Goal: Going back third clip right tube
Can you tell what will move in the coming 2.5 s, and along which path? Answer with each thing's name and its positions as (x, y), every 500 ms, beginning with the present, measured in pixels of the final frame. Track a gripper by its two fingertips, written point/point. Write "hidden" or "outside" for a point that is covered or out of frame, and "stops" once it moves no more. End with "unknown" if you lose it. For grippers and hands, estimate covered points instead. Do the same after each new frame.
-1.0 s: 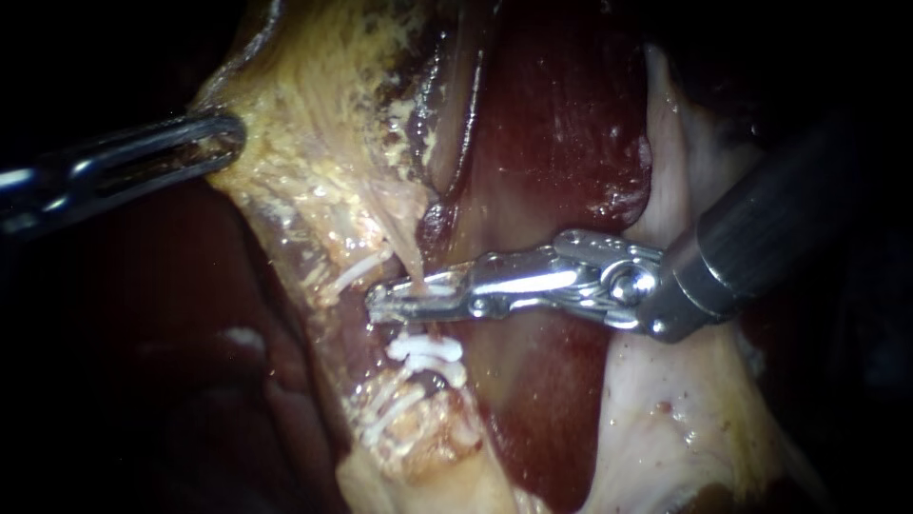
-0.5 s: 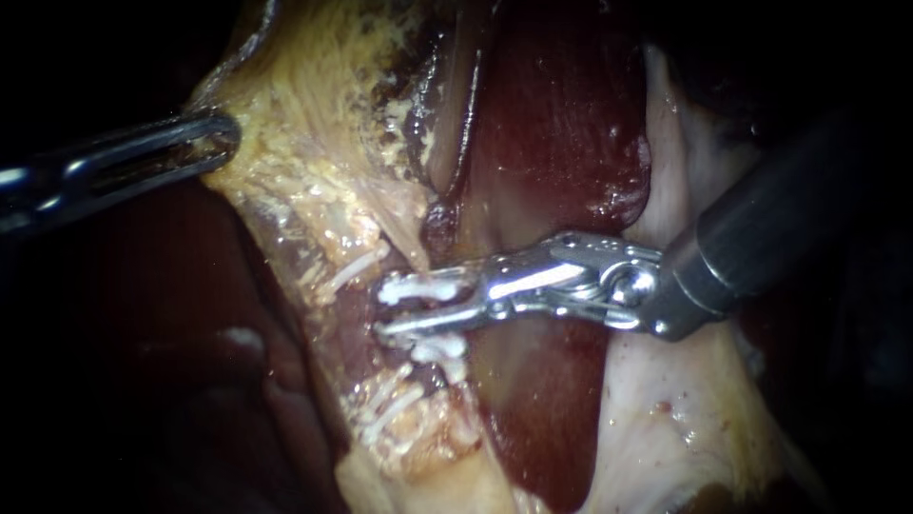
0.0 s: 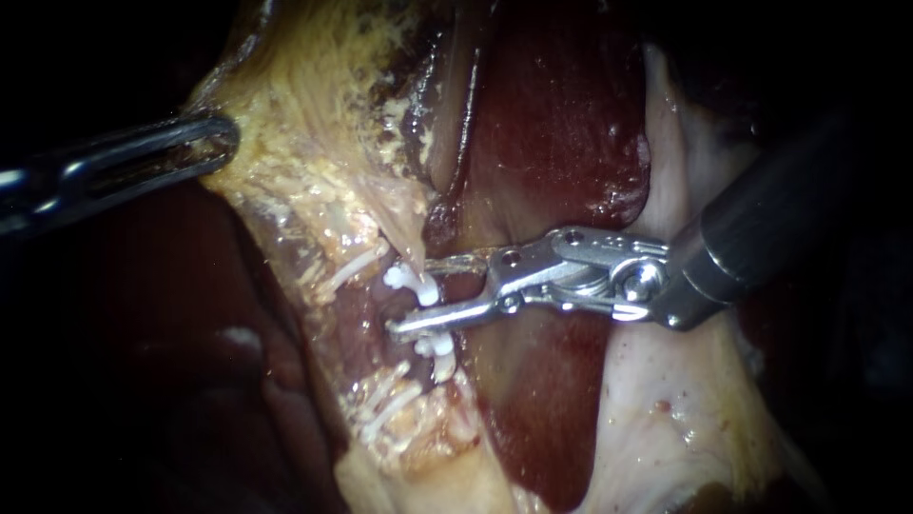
white surgical clip: (412, 281) (411, 287) (409, 287) (408, 287) (409, 290) (454, 288)
yellowish gallbladder with tubes: (340, 157) (340, 157) (341, 158) (342, 160) (345, 160) (409, 193)
left gripper: (237, 130)/(235, 148) (237, 130)/(235, 148) (238, 130)/(236, 148) (238, 130)/(237, 148) (242, 130)/(241, 148) (374, 148)/(372, 167)
right gripper: (405, 264)/(391, 328) (404, 270)/(387, 338) (447, 256)/(440, 331) (489, 241)/(494, 324) (529, 221)/(538, 311) (536, 236)/(551, 328)

